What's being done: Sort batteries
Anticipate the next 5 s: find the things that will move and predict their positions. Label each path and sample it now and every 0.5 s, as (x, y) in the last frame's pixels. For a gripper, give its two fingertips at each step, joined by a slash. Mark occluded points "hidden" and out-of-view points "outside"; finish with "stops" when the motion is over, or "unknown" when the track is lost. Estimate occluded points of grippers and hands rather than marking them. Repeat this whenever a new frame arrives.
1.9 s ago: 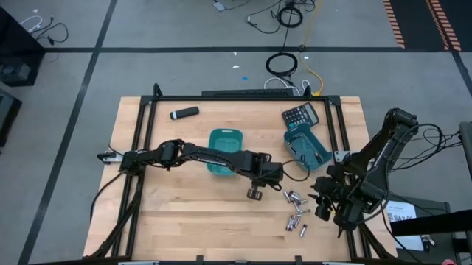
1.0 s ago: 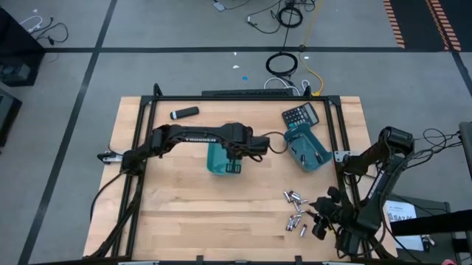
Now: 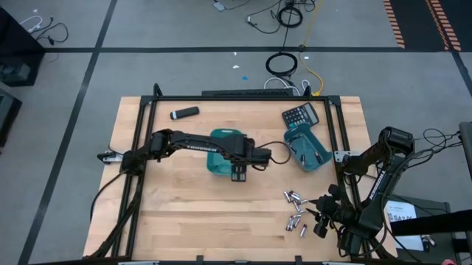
robot's left gripper: (239, 153)/(239, 164) (268, 180)/(264, 191) (283, 196)/(280, 207) (293, 192)/(290, 203) (287, 193)/(284, 200) (283, 193)/(282, 195) (269, 172)/(268, 174) (229, 145)/(229, 148) (219, 145)/(219, 149) (219, 142)/(219, 149) (238, 148)/(237, 157)

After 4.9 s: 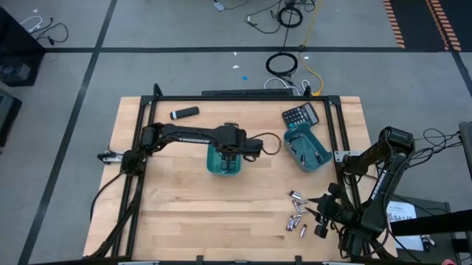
silver battery: (303, 230) (303, 230) (303, 230) (303, 230) hidden hidden hidden hidden hidden (236, 160) (225, 152)
silver battery: (290, 223) (290, 223) (290, 223) (290, 223) (290, 223) (290, 223) (289, 223) (286, 222) (282, 221) stops
robot's left gripper: (229, 142)/(228, 151) (260, 177)/(257, 186) (264, 193)/(261, 203) (260, 196)/(259, 206) (264, 191)/(265, 201) (262, 189)/(266, 199) (262, 192)/(265, 201) (253, 185)/(256, 195) (235, 161)/(238, 170) (215, 150)/(220, 160) (208, 143)/(213, 153)
robot's right gripper: (305, 207)/(308, 200) (301, 205)/(304, 199) (302, 222)/(302, 215) (305, 232)/(302, 224) (309, 233)/(305, 226) (308, 231)/(306, 227) (307, 229)/(306, 228) (295, 216)/(295, 215) (265, 189)/(265, 188) (238, 162)/(238, 161) (224, 146)/(225, 144)

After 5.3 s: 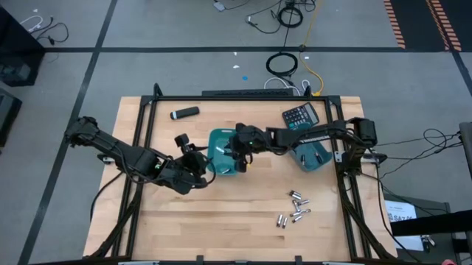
silver battery: (220, 149) (235, 168) (235, 168) (235, 168) hidden hidden hidden (235, 168) stops
robot's left gripper: (209, 146)/(214, 156) (208, 147)/(212, 157) (220, 148)/(224, 158) (233, 151)/(236, 160) (238, 153)/(242, 162) (236, 151)/(242, 159) (235, 151)/(241, 159) (233, 152)/(239, 160) (233, 153)/(239, 161) (233, 155)/(238, 163) (233, 157)/(239, 165)
robot's right gripper: (223, 153)/(224, 147) (236, 153)/(238, 141) (256, 180)/(259, 169) (265, 191)/(268, 181) (276, 200)/(278, 189) (288, 211)/(288, 200) (299, 210)/(297, 200) (307, 213)/(305, 202) (310, 223)/(307, 212) (307, 219)/(306, 215) (304, 213)/(304, 212)

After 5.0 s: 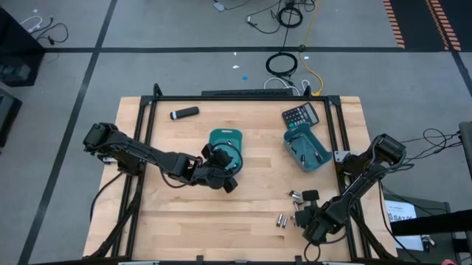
silver battery: hidden hidden hidden (237, 152) (225, 159) (218, 163) stops
silver battery: (296, 206) hidden hidden (302, 175) stops
silver battery: (295, 194) (286, 184) (285, 178) (286, 172) (287, 170) (287, 169) (286, 171) hidden hidden hidden hidden
silver battery: (295, 197) hidden hidden (302, 172) stops
silver battery: (302, 202) hidden hidden (301, 180) stops
robot's left gripper: (233, 157)/(239, 165) (234, 159)/(239, 167) (232, 156)/(237, 164) (215, 143)/(220, 152) (204, 147)/(209, 156) (205, 148)/(210, 156) (215, 135)/(221, 144) (217, 131)/(222, 140) (224, 139)/(227, 150) (222, 141)/(225, 152) (219, 142)/(223, 152)
robot's right gripper: (304, 213)/(304, 212) (297, 201)/(297, 201) (264, 185)/(264, 185) (237, 153)/(237, 152) (221, 156)/(221, 148) (249, 152)/(250, 144) (274, 160)/(275, 153) (281, 170)/(282, 162) (284, 175)/(285, 167) stops

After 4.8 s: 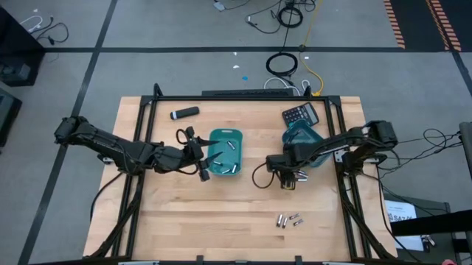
robot's left gripper: (220, 141)/(223, 151) (219, 141)/(222, 151) (216, 139)/(219, 149) (220, 148)/(221, 159) (217, 158)/(218, 168) (216, 157)/(218, 167) (214, 146)/(218, 156) (217, 137)/(221, 147) (219, 133)/(222, 142) (218, 125)/(222, 134) (221, 125)/(224, 134)
robot's right gripper: (284, 174)/(285, 167) (283, 177)/(283, 172) (281, 175)/(281, 174) (244, 158)/(244, 157) (228, 147)/(229, 146) (225, 149)/(225, 147) (225, 153)/(226, 145) (243, 158)/(243, 149) (254, 153)/(255, 145) (256, 168)/(255, 160) (283, 186)/(283, 178)

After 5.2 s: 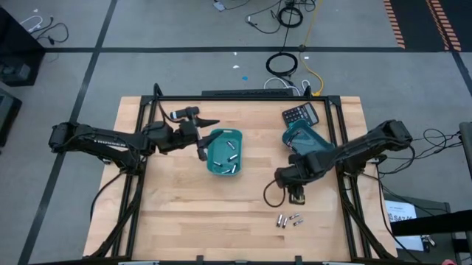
robot's left gripper: (220, 121)/(223, 131) (220, 119)/(223, 130) (220, 121)/(223, 131) (221, 123)/(224, 133) (221, 123)/(224, 133) (221, 123)/(224, 133) (226, 138)/(228, 149) (226, 150)/(226, 160) (216, 139)/(220, 149) (216, 141)/(220, 151) (217, 142)/(220, 153)
robot's right gripper: (289, 189)/(289, 182) (296, 187)/(296, 181) (296, 184)/(296, 178) (296, 183)/(296, 178) (297, 182)/(297, 179) (290, 179)/(290, 178) (253, 162)/(253, 161) (232, 146)/(232, 144) (221, 143)/(221, 141) stops

